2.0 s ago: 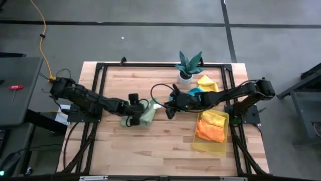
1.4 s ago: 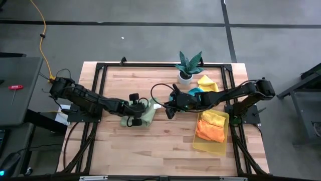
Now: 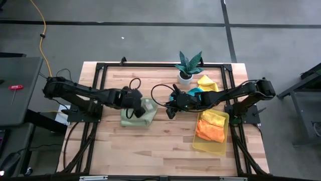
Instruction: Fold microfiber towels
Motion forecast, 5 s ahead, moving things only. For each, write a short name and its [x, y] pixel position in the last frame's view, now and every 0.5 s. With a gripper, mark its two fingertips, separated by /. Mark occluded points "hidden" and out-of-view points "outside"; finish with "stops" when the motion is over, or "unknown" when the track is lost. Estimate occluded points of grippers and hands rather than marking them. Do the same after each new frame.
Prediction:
robot's left gripper: [141, 101]/[141, 101] [129, 101]/[129, 101] [130, 99]/[132, 101] [125, 99]/[128, 104] [121, 113]/[125, 115] [124, 113]/[127, 116] [125, 115]/[128, 118] [123, 119]/[125, 121] [121, 114]/[123, 117] [123, 113]/[128, 116] [125, 115]/[129, 117]

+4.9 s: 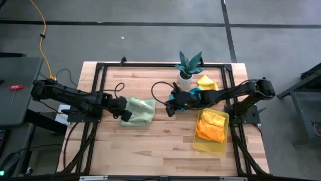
robot's left gripper: [125, 115]/[129, 117] [126, 118]/[129, 120] [126, 122]/[127, 122] [125, 125]/[125, 125] [123, 126]/[123, 126] [122, 125]/[123, 126] [120, 126]/[123, 128] [124, 116]/[126, 117] [128, 109]/[128, 109] [127, 116]/[127, 116] [134, 118]/[134, 118]

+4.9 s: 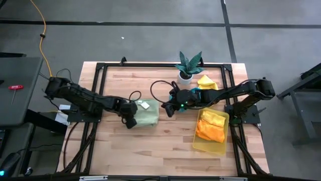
light green towel: [142, 113] [147, 113] [147, 113] [147, 113] [148, 114] [148, 114] [148, 114] [148, 114] [150, 114] [158, 114] [163, 115]
robot's left gripper: [132, 118]/[132, 118] [138, 116]/[138, 116] [137, 112]/[137, 112] [134, 114]/[134, 114] [133, 113]/[133, 113] [131, 111]/[131, 111] [130, 110]/[130, 110] stops
robot's right gripper: [161, 106]/[163, 105] [163, 112]/[164, 111] [157, 122]/[158, 121] [160, 125]/[161, 124] [163, 119]/[164, 118] [164, 113]/[169, 112] [162, 116]/[169, 117] [160, 115]/[167, 116] [156, 115]/[162, 117] [169, 115]/[169, 115] [176, 113]/[176, 113]

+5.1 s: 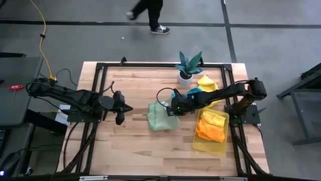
light green towel: [163, 115] [160, 115] [158, 114] [158, 114] stops
robot's left gripper: [133, 109]/[133, 109] [142, 117]/[142, 117] [144, 120]/[144, 120] [147, 122]/[147, 122] [148, 122]/[148, 122] [149, 122]/[149, 122] [149, 122]/[149, 122] [148, 122]/[148, 122] [148, 122]/[148, 122] [148, 122]/[148, 122] [137, 123]/[137, 123]
robot's right gripper: [174, 114]/[174, 114] [167, 113]/[167, 113] [165, 114]/[165, 114] [159, 114]/[159, 114] [155, 113]/[155, 113] [152, 115]/[152, 115] [148, 111]/[152, 113] [159, 114]/[160, 114] [156, 124]/[156, 124] [157, 127]/[157, 127] [158, 113]/[159, 113]

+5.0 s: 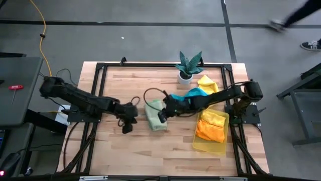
light green towel: [155, 115] [155, 115] [155, 115] [155, 115] [155, 116] [165, 125] [196, 145] [206, 141] stops
robot's left gripper: [137, 123]/[137, 123] [129, 106]/[129, 106] [127, 103]/[127, 103] stops
robot's right gripper: [158, 113]/[159, 113] [162, 113]/[168, 111] [158, 115]/[165, 114] [158, 116]/[165, 116] [158, 114]/[158, 114] [164, 124]/[164, 124] [206, 144]/[206, 144] [216, 134]/[216, 134] [213, 138]/[213, 138] [207, 136]/[207, 136] [210, 140]/[210, 140]

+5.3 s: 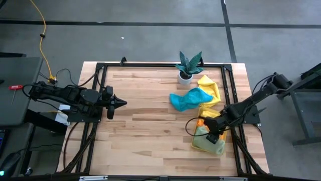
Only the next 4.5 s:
blue towel: [190, 100] [190, 100] [187, 100] [185, 101] [178, 102] [167, 104] stops
robot's left gripper: [127, 103]/[127, 103] [127, 103]/[127, 103] [127, 104]/[127, 104] [127, 104]/[127, 104] [127, 104]/[127, 104] [128, 102]/[128, 102] [139, 101]/[139, 101] [150, 93]/[150, 96] [152, 97]/[151, 101] [153, 98]/[152, 101]
robot's right gripper: [210, 140]/[212, 138] [205, 127]/[209, 122] [179, 108]/[185, 106] [179, 103]/[180, 102] [151, 103]/[152, 103] [159, 101]/[159, 100] [169, 101]/[169, 101] [174, 101]/[174, 101] stops

